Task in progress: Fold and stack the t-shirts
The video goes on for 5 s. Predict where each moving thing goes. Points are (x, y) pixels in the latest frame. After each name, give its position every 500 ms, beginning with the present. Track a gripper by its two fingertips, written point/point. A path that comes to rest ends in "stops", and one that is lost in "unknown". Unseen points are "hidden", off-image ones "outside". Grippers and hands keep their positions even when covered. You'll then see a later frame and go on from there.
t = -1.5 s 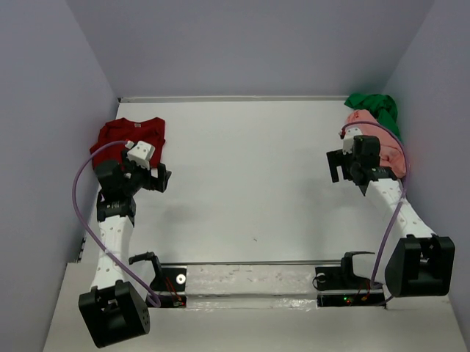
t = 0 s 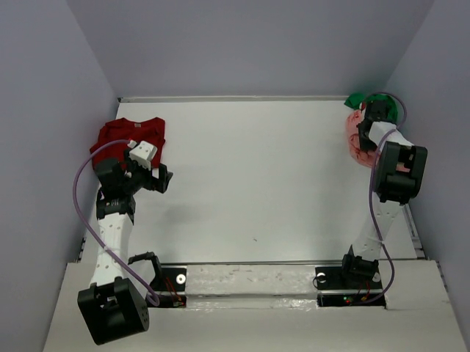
pink t-shirt: (374, 142) (354, 145) (320, 155) (279, 172) (281, 179) (281, 179) (281, 179) (281, 179) (281, 179) (278, 180) (274, 193)
right gripper: (362, 147)/(366, 149) (347, 139)/(351, 141) (329, 136)/(333, 137) (312, 141)/(318, 140) (311, 143)/(325, 136) (300, 169)/(311, 162) (288, 188)/(297, 179) (284, 182)/(294, 174) (285, 178)/(292, 173) (284, 171)/(287, 171) (300, 162)/(304, 164)

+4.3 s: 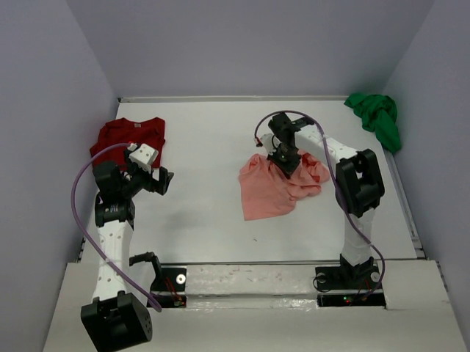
pink t-shirt: (281, 179) (274, 183) (287, 203) (304, 208) (306, 208) (305, 208) (304, 208) (304, 208) (302, 207) (299, 207) (288, 195)
left gripper: (163, 194)/(173, 174) (161, 194)/(171, 174) (160, 195)/(170, 173) (176, 190)/(189, 173) (208, 182)/(221, 174) (239, 176)/(250, 176) (247, 177)/(257, 178) (251, 178)/(260, 179) (250, 176)/(258, 177) (249, 176)/(254, 176) (235, 168)/(239, 168)
right gripper: (287, 177)/(290, 177) (278, 159)/(282, 161) (326, 169)/(329, 170) (343, 178)/(346, 179) (346, 184)/(349, 185) (343, 189)/(346, 189) (342, 191)/(345, 191) (341, 191)/(344, 191) stops

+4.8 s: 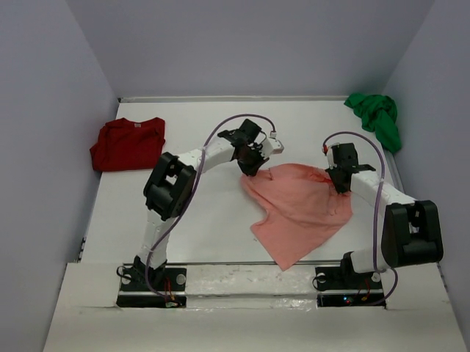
pink t-shirt: (298, 207) (275, 181) (259, 171) (255, 175) (261, 177) (265, 178) stops
left gripper: (249, 175)/(253, 176) (220, 159)/(223, 159) (194, 155)/(197, 156) (185, 167)/(188, 168) (185, 183)/(189, 184) (186, 192)/(196, 187) (185, 188)/(197, 182) (193, 208)/(211, 201) (196, 213)/(215, 207) (197, 214)/(216, 207) (197, 218)/(214, 212)
right gripper: (339, 192)/(342, 192) (338, 190)/(340, 190) (338, 182)/(341, 182) (335, 173)/(338, 173) (337, 164)/(339, 164) (336, 164)/(347, 160) (334, 164)/(348, 160) (334, 170)/(348, 164) stops

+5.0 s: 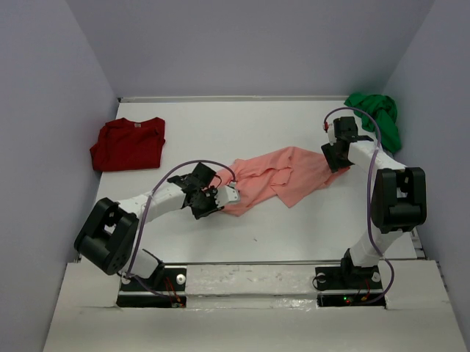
left gripper: (197, 219)/(214, 212) (198, 217)/(207, 213) (198, 214)/(202, 213) (192, 200)/(195, 199) (187, 191)/(190, 190) (187, 194)/(190, 193) stops
right gripper: (333, 172)/(348, 166) (333, 173)/(348, 167) (333, 173)/(348, 167) (331, 172)/(346, 166) (328, 173)/(344, 166) (322, 177)/(340, 168) (320, 179)/(337, 169) (318, 180)/(334, 170) (317, 182)/(332, 171) (317, 179)/(324, 175) (321, 171)/(324, 169)

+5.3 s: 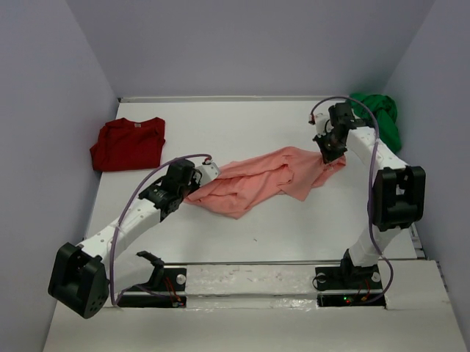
pink t-shirt: (264, 178) (249, 156) (257, 145) (270, 152) (257, 147) (259, 103) (263, 133) (266, 162) (269, 180) stops
left gripper: (187, 196)/(189, 194) (169, 138)/(172, 136) (152, 127)/(155, 125) (143, 114)/(146, 113) (166, 110)/(169, 109) (169, 96)/(172, 96) (170, 113)/(177, 114) (172, 129)/(183, 133) (172, 145)/(184, 143) (167, 158)/(181, 139) (165, 196)/(183, 174)
right gripper: (325, 163)/(328, 162) (337, 124)/(340, 124) (368, 118)/(371, 120) (388, 118)/(390, 119) (339, 101)/(342, 101) (335, 89)/(339, 89) (328, 100)/(336, 99) (321, 110)/(332, 108) (323, 126)/(337, 123) (339, 149)/(352, 147) (341, 188)/(357, 183)

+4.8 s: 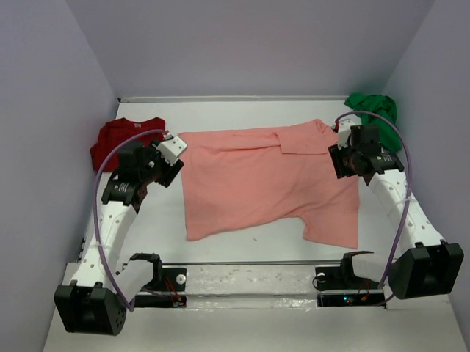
left gripper: (166, 187)/(182, 164) (164, 210)/(184, 191) (169, 209)/(188, 190) (170, 206)/(189, 187) (173, 206)/(191, 187) (175, 207)/(193, 188) (176, 207)/(193, 189) (177, 211)/(196, 196) (181, 222)/(203, 210) (185, 234)/(210, 224) (188, 243)/(216, 236)
right gripper: (339, 178)/(353, 175) (345, 202)/(363, 196) (351, 195)/(365, 191) (349, 194)/(360, 193) (350, 200)/(359, 200) (356, 204)/(363, 204) (350, 206)/(356, 205) stops

